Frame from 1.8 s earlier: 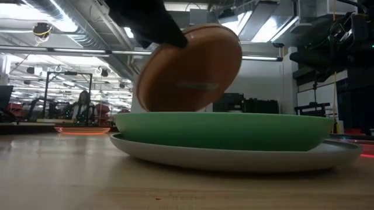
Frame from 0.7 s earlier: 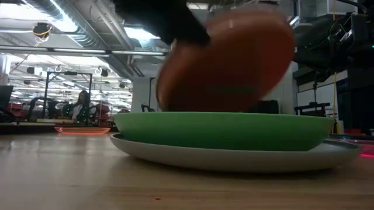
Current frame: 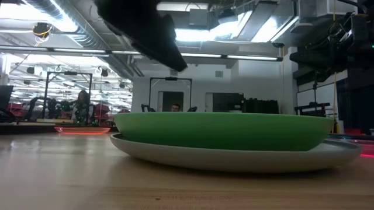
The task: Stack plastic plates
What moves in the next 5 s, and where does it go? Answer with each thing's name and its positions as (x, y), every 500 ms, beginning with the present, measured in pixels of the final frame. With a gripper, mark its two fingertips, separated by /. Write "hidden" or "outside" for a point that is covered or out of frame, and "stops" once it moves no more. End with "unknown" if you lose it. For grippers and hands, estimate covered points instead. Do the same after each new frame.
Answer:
translucent orange plate: (82, 130) (82, 130) (82, 130) (82, 130) (82, 130) (82, 130) (82, 130) (90, 127) (108, 118) (127, 109) (165, 79)
robot's left gripper: (185, 70)/(180, 63) (161, 54)/(156, 49) (145, 77)/(145, 76) (143, 88)/(146, 89) (116, 100)/(120, 102) (95, 118)/(99, 121) (90, 129)/(93, 134) (93, 132)/(94, 133) (101, 127)/(101, 127) (132, 100)/(132, 100) (163, 67)/(163, 67)

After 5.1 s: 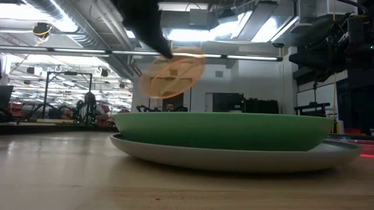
translucent orange plate: (173, 73) (203, 73) (225, 101) hidden hidden hidden hidden hidden hidden hidden hidden
robot's left gripper: (171, 59)/(171, 59) (192, 53)/(192, 53) (198, 79)/(196, 77) (183, 78)/(181, 79) (164, 117)/(163, 120) (166, 121)/(164, 124) (167, 134)/(165, 138) (165, 136)/(165, 136) (176, 94)/(176, 94) (182, 69)/(182, 69) (189, 53)/(189, 53)

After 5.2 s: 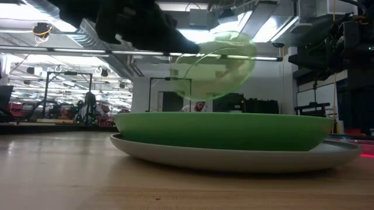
translucent green plate: (213, 66) (217, 84) (220, 103) hidden hidden hidden hidden hidden hidden hidden hidden
translucent pink plate: (370, 148) (370, 148) (370, 148) (370, 148) (370, 148) (370, 148) (370, 148) (370, 147) (370, 146) (370, 139) (337, 85)
robot's left gripper: (199, 51)/(199, 51) (213, 70)/(213, 70) (211, 84)/(209, 84) (185, 67)/(182, 64) (172, 25)/(167, 16) outside outside (161, 2)/outside (160, 8)/outside outside outside
robot's right gripper: (290, 63)/(290, 63) (291, 62)/(291, 63) (296, 58)/(296, 59) (299, 58)/(298, 59) (302, 50)/(295, 61) (291, 60)/(285, 71) (317, 118)/(313, 121) (317, 127)/(311, 129) (339, 148)/(329, 149) (334, 142)/(333, 142) (332, 85)/(332, 85)

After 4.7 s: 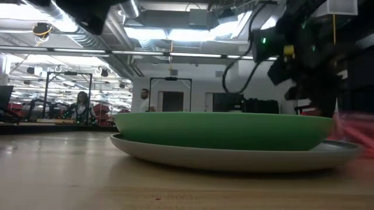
translucent pink plate: (369, 133) (316, 53) (226, 67) (217, 95) (217, 95) (223, 111) hidden hidden hidden hidden hidden
robot's right gripper: (330, 122)/(330, 122) (293, 71)/(293, 71) (236, 71)/(236, 71) (226, 93)/(226, 93) (225, 93)/(225, 93) (226, 92)/(225, 94) (230, 75)/(228, 81) (247, 71)/(246, 74) (279, 104)/(283, 103) (289, 133)/(294, 129) (291, 142)/(292, 140)

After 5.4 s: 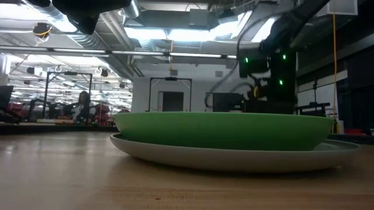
translucent teal plate: hidden (241, 104) (213, 94) (221, 111) hidden hidden hidden hidden hidden hidden hidden
robot's left gripper: outside (131, 0)/outside outside outside (138, 12)/(135, 6) (129, 51)/(128, 48) (112, 59)/(111, 56) (108, 59)/(107, 56) (106, 59)/(103, 57) (105, 49)/(103, 46) (103, 58)/(102, 54)
robot's right gripper: (284, 134)/(284, 134) (249, 101)/(249, 101) (247, 83)/(247, 83) (261, 121)/(254, 120) (255, 46)/(245, 50) (240, 66)/(236, 70) (252, 73)/(251, 74) (274, 78)/(274, 78) (289, 63)/(289, 63) (291, 67)/(291, 67) (291, 68)/(291, 68)

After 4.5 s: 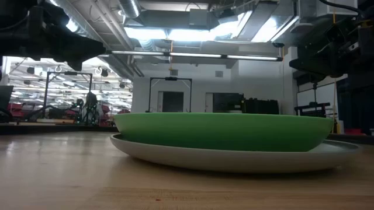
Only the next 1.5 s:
robot's left gripper: (105, 49)/(103, 46) (103, 58)/(102, 54) stops

